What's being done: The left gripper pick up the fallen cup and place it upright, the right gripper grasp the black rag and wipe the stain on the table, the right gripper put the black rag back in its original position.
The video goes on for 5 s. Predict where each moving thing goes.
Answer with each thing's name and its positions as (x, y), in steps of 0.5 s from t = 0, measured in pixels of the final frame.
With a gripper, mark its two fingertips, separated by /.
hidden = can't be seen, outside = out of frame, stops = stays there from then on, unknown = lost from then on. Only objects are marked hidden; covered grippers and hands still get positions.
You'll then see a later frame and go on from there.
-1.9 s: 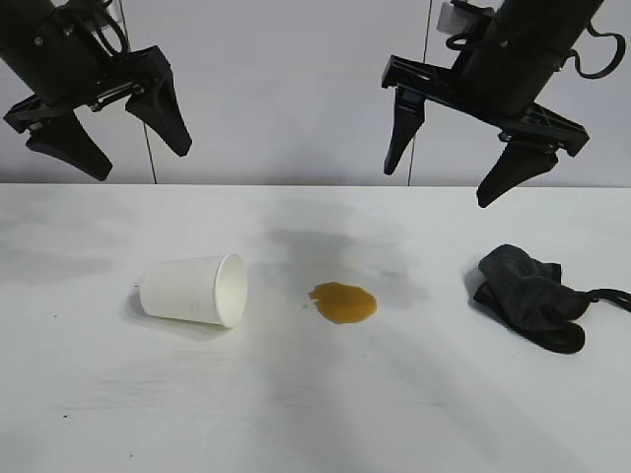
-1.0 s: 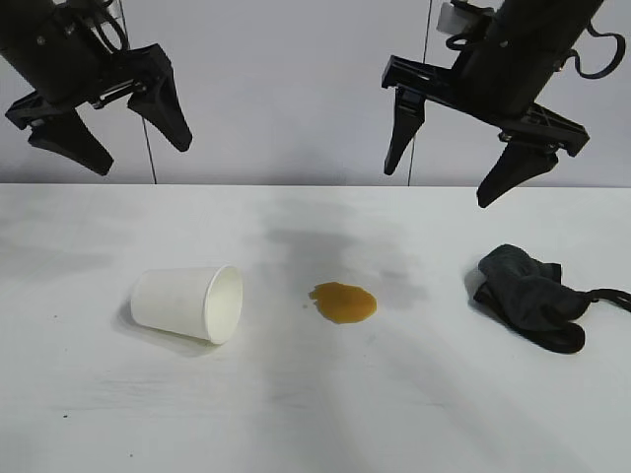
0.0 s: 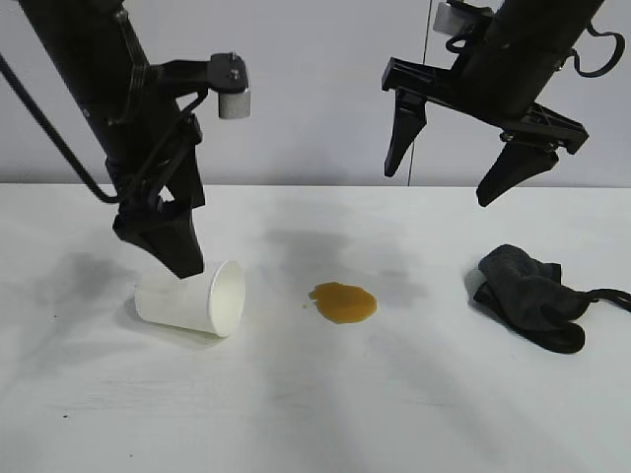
white paper cup: (191, 298) (190, 299) (193, 293) (192, 298) (202, 296) (189, 194) (180, 183) (184, 229) (187, 251) (174, 262) (170, 264)
robot's left gripper: (206, 239)/(201, 282) (220, 280)/(203, 333) (225, 270)/(212, 325) (228, 303)/(217, 357) (234, 313)/(230, 346) (232, 196)/(234, 215) (207, 167)/(212, 181) (211, 209)/(216, 226) (213, 239)/(217, 256) (211, 236)/(218, 261) (192, 190)/(206, 194)
robot's right gripper: (403, 186)/(461, 204) (403, 186)/(461, 204) (403, 186)/(461, 204) (403, 186)/(461, 204) (403, 186)/(461, 204) (403, 186)/(461, 204) (402, 182)/(459, 200) stops

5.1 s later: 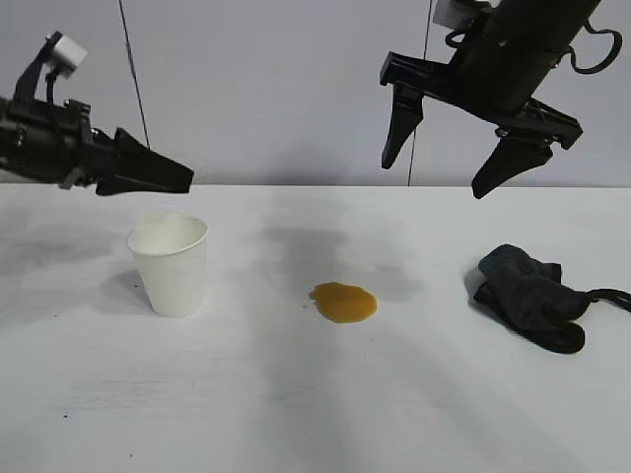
black rag: (533, 298) (533, 298) (533, 298) (533, 298) (533, 298) (536, 299) (523, 304) (417, 299) (342, 313) (406, 295) (414, 307)
robot's left gripper: (178, 177)/(197, 180) (144, 156)/(188, 136) (130, 171)/(182, 152) stops
robot's right gripper: (400, 178)/(456, 196) (400, 178)/(456, 196) (400, 179)/(456, 195) (415, 185)/(472, 196) (463, 255)/(520, 258) (509, 281)/(552, 283) (525, 308)/(527, 308) (399, 269)/(401, 269) (319, 297)/(321, 297) (395, 292)/(397, 292) (395, 303)/(397, 303)

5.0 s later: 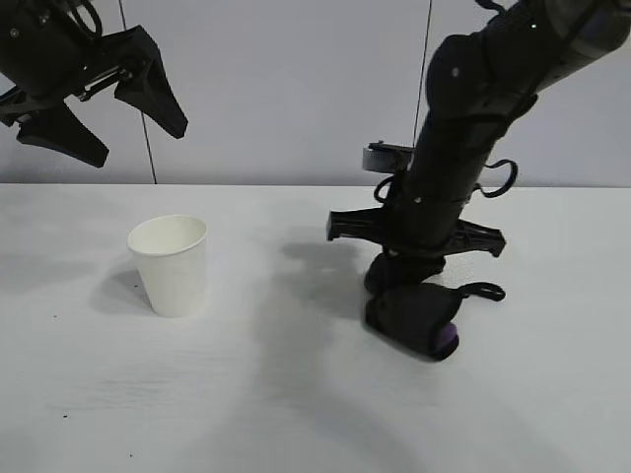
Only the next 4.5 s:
black rag: (415, 308) (379, 324) (425, 308) (444, 305) (368, 341) (365, 303) (462, 301) (504, 312) stops
robot's right gripper: (386, 307)/(388, 307) (296, 322)/(298, 322) (351, 284)/(352, 284) (442, 308)/(443, 308) (326, 332)/(328, 332) (327, 290)/(329, 291) (430, 288)/(432, 288) (486, 283)/(498, 284) (419, 217)/(479, 238) (424, 165)/(485, 189)

